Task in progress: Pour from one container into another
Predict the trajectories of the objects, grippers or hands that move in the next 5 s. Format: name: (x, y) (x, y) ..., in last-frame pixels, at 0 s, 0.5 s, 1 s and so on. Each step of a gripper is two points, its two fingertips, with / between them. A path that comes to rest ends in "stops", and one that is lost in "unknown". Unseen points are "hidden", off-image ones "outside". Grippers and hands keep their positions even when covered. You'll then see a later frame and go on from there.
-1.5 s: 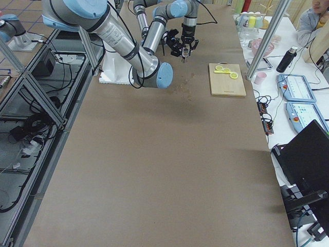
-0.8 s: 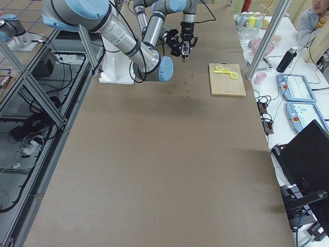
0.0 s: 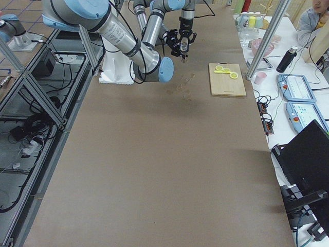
small clear glass cup: (184, 45) (185, 46) (186, 48) (189, 50) (192, 52) hidden hidden hidden hidden hidden hidden
steel jigger: (184, 56) (184, 55) (184, 55) hidden hidden hidden hidden (187, 24) (189, 24) stops
robot's left gripper: (188, 56)/(186, 58) (188, 56)/(186, 58) (188, 56)/(186, 57) (191, 54)/(188, 55) (192, 47)/(190, 49) (191, 37)/(189, 38) (190, 28)/(188, 30) (189, 25)/(188, 27) (191, 24)/(189, 26) (194, 26)/(193, 27) (193, 26)/(192, 28)
robot's right gripper: (180, 48)/(187, 49) (180, 48)/(187, 48) (181, 52)/(189, 52) (185, 56)/(193, 55) (188, 57)/(195, 57) (194, 57)/(201, 57) (198, 58)/(206, 59) (202, 67)/(209, 68) (200, 81)/(208, 83) (198, 95)/(205, 97) (191, 104)/(198, 106)

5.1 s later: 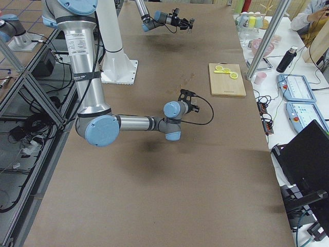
robot's left gripper: (193, 26)/(192, 27) (193, 26)/(193, 27) (192, 27)/(193, 28) (190, 29)/(191, 30) (190, 29)/(190, 30) (189, 29)/(190, 31) (187, 27)/(189, 32) (184, 25)/(186, 30) (181, 19)/(182, 24) (179, 14)/(180, 20) (182, 14)/(180, 21)
robot's right gripper: (190, 106)/(196, 108) (185, 111)/(192, 113) (184, 114)/(190, 116) (183, 114)/(190, 116) (182, 114)/(188, 116) (183, 114)/(189, 116) (181, 112)/(193, 115) (180, 111)/(193, 115) (182, 110)/(195, 114) (184, 107)/(197, 111) (188, 104)/(201, 109)

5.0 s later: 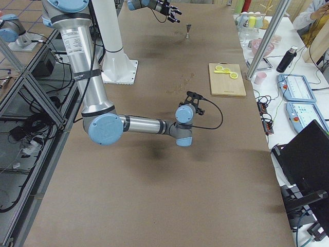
robot's left gripper: (182, 14)/(180, 21) (192, 15)/(189, 23) (200, 12)/(196, 19) (200, 4)/(197, 11) outside/(193, 1) outside outside outside/(183, 0) outside/(182, 2) outside/(180, 2) outside/(178, 1)
robot's right gripper: (188, 104)/(201, 109) (199, 102)/(212, 108) (207, 105)/(219, 112) (212, 111)/(222, 121) (216, 122)/(223, 134) (215, 134)/(218, 148) (213, 140)/(215, 155) (204, 144)/(204, 159) (189, 153)/(187, 169) (171, 154)/(169, 172) (168, 155)/(168, 173)

